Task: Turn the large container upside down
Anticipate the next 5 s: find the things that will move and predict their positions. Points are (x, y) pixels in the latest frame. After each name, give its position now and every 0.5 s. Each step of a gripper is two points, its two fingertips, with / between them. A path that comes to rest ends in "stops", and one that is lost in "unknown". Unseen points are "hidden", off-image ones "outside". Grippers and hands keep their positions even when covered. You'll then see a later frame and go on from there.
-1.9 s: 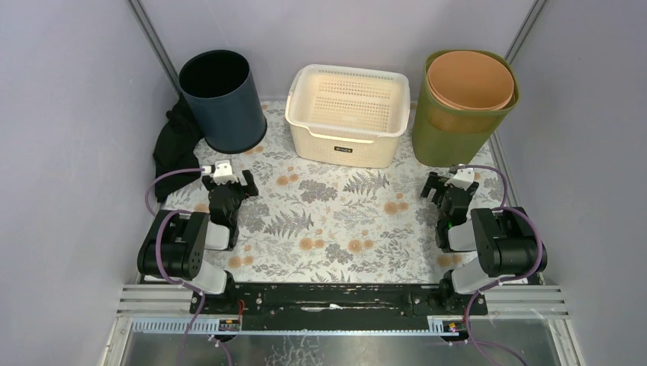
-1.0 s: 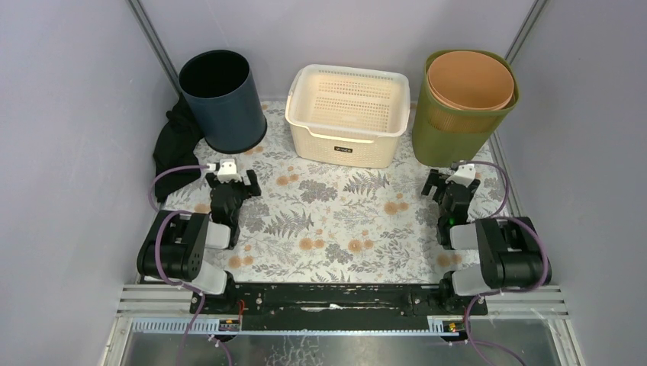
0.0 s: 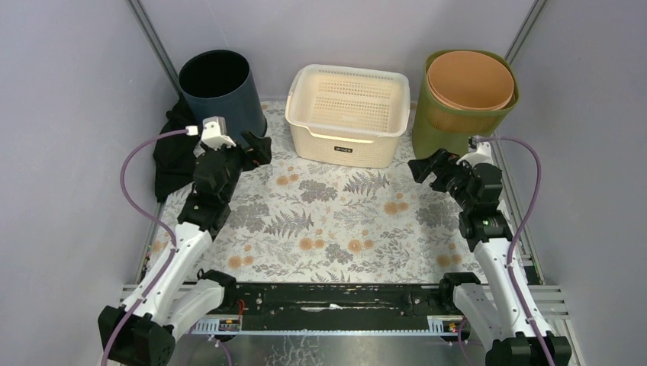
robot's left gripper: (243, 144)/(270, 138) (253, 155)/(276, 154) (256, 165)/(278, 159) (264, 168)/(285, 162) (268, 173)/(288, 166) (269, 190)/(287, 184) (272, 197)/(289, 189) stops
robot's right gripper: (410, 161)/(431, 167) (392, 168)/(407, 175) (392, 172)/(407, 179) (392, 173)/(408, 181) (389, 158)/(404, 163) (348, 176)/(363, 172) (341, 191)/(357, 186) (339, 191)/(354, 186) (327, 180)/(340, 178) (326, 138)/(349, 131) (335, 140)/(358, 130)

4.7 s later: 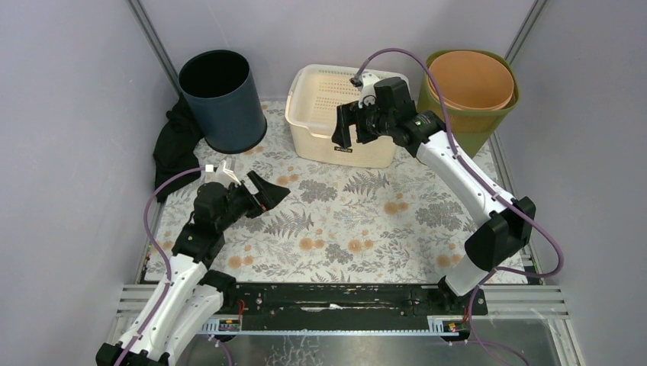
white perforated basket: (349, 107) (349, 107) (349, 107) (349, 107) (349, 107) (349, 109) (347, 115) (344, 122) stops
large cream basket: (347, 116) (347, 116) (347, 116) (347, 116) (347, 116) (347, 118) (346, 124) (344, 131) stops
robot's right gripper: (332, 139)/(355, 131) (337, 143)/(359, 130) (337, 145)/(357, 129) (335, 141)/(353, 125) (333, 132)/(340, 125) (329, 136)/(337, 127) (320, 153)/(329, 146) (306, 150)/(318, 146) (304, 146)/(320, 143) (313, 149)/(326, 144) (315, 144)/(333, 136)

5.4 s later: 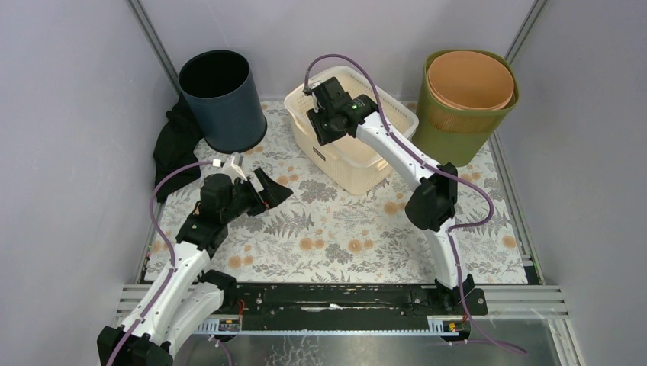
white perforated basket: (352, 121) (356, 120) (357, 120) (359, 119) (360, 118) (365, 118) (368, 115) (366, 112) (354, 108) (341, 104) (332, 115)
large cream basket: (351, 129) (355, 127) (356, 127) (358, 127) (359, 126) (364, 126) stops
robot's left gripper: (274, 199)/(293, 191) (274, 199)/(293, 191) (274, 200)/(293, 192) (274, 200)/(293, 192) (274, 200)/(293, 192) (274, 201)/(293, 192) (274, 201)/(293, 192) (274, 201)/(293, 193) (274, 199)/(292, 192) (270, 195)/(289, 188) (261, 183)/(279, 178)
robot's right gripper: (320, 141)/(328, 138) (324, 139)/(329, 136) (327, 137)/(338, 131) (327, 136)/(337, 131) (327, 137)/(334, 133) (330, 135)/(334, 133) (334, 120)/(337, 118) (336, 111)/(340, 109) (334, 96)/(338, 94) (332, 101)/(336, 99) (320, 118)/(323, 117)

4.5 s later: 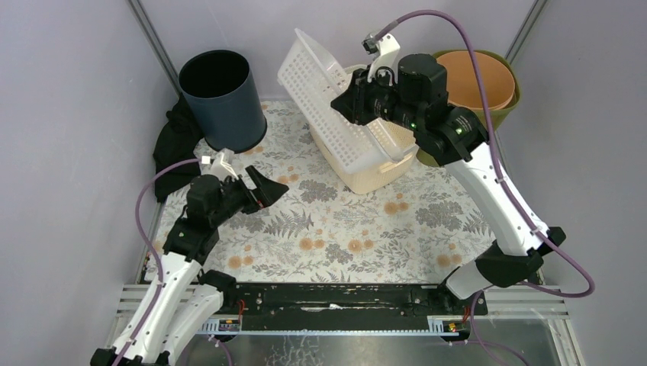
white perforated basket: (341, 104) (332, 116) (323, 128) (307, 124) (297, 132) (299, 156) (297, 168) (293, 179) (271, 183) (261, 179) (270, 188)
robot's left gripper: (269, 194)/(288, 187) (260, 183)/(279, 179) (256, 184)/(275, 180) (254, 185)/(274, 181) (246, 182)/(266, 179) (244, 183)/(265, 180) stops
robot's right gripper: (332, 102)/(335, 100) (319, 119)/(322, 118) (312, 126)/(314, 126) (308, 116)/(310, 117) (302, 121)/(304, 122) (304, 142)/(304, 144) (307, 148)/(307, 150) (305, 159)/(305, 161) (286, 164)/(285, 166) (281, 158)/(280, 160) (289, 169)/(287, 174)

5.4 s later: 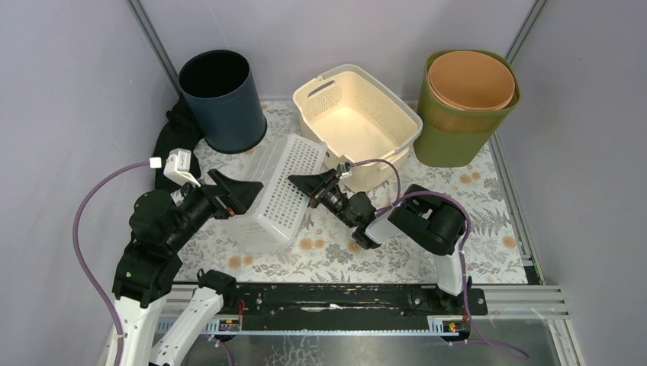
white perforated basket: (275, 193) (271, 198) (259, 196) (249, 198) (243, 199) (239, 199) (235, 198) (231, 198) (221, 199) (215, 200) (211, 200)
large cream basket: (357, 126) (354, 126) (349, 121) stops
robot's right gripper: (290, 176)/(288, 182) (290, 185)/(290, 191) (274, 183)/(277, 191) (269, 188)/(279, 199) (269, 192)/(279, 202) (267, 194)/(277, 203) (264, 193)/(274, 202) (259, 192)/(270, 202) (251, 191)/(263, 198) (243, 189)/(256, 196) (244, 193)/(264, 195)

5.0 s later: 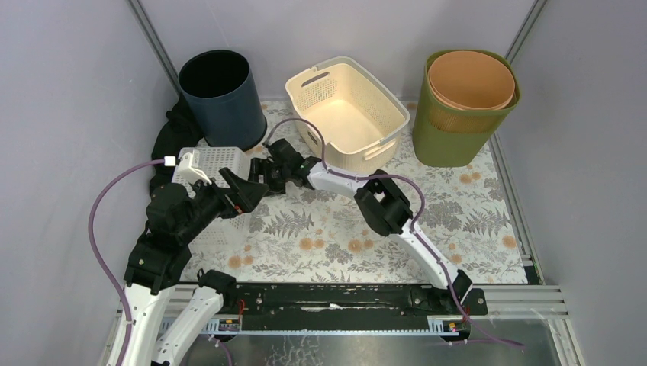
large cream basket: (347, 118) (347, 118) (347, 118) (347, 118) (347, 118) (348, 120) (354, 132) (363, 154) (371, 175) (374, 192) (374, 193)
robot's right gripper: (244, 193)/(262, 195) (260, 174)/(285, 168) (289, 128)/(316, 120) (302, 137)/(327, 127) (314, 140)/(331, 133) (316, 142)/(323, 140) (321, 155)/(325, 153) (322, 180)/(327, 179) (329, 203)/(334, 202) (328, 227)/(342, 224) (323, 234)/(346, 225)

